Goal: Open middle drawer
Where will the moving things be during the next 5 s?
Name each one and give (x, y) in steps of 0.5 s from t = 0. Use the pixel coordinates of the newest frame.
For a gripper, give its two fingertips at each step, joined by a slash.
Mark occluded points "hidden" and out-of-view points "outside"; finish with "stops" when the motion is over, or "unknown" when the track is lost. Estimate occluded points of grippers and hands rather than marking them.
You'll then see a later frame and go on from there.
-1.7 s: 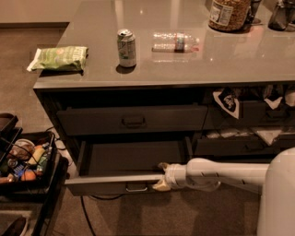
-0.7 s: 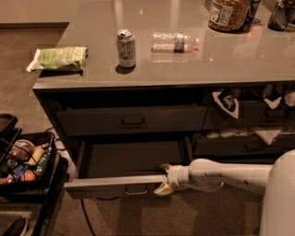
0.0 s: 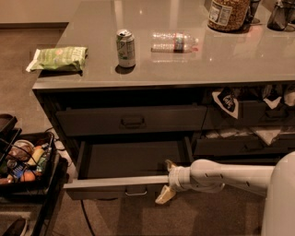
robot gripper: (166, 161)/(156, 202) (167, 162)/(156, 204) (167, 165)/(157, 209) (167, 167)/(158, 217) (162, 167)/(155, 219) (160, 171)/(154, 214) (157, 180)/(153, 203) (156, 188)/(155, 193) (158, 185)/(157, 189) (158, 176)/(158, 180) (158, 168)/(158, 171)

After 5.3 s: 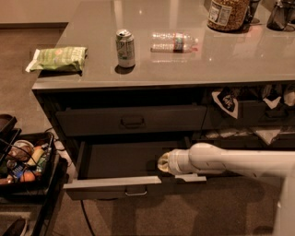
dark gray drawer: (135, 166) (135, 166) (135, 166) (135, 171) (135, 173) (135, 176) (135, 183) (135, 187) (135, 191) (136, 194) (136, 194)
robot gripper: (159, 162)/(158, 165) (157, 162)/(156, 165) (157, 165)/(157, 168) (159, 168)/(159, 172) (159, 172)/(159, 176) (158, 182)/(158, 186) (158, 193)/(158, 197) (157, 199)/(158, 204) (156, 206)/(157, 210) (160, 206)/(161, 210) (173, 192)/(173, 196)

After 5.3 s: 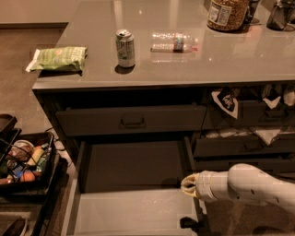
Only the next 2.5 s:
robot gripper: (182, 183)/(181, 187) (189, 188)/(188, 192) (188, 189)/(187, 193) (187, 188)/(186, 195) (191, 177)/(186, 210) (195, 167)/(186, 223)

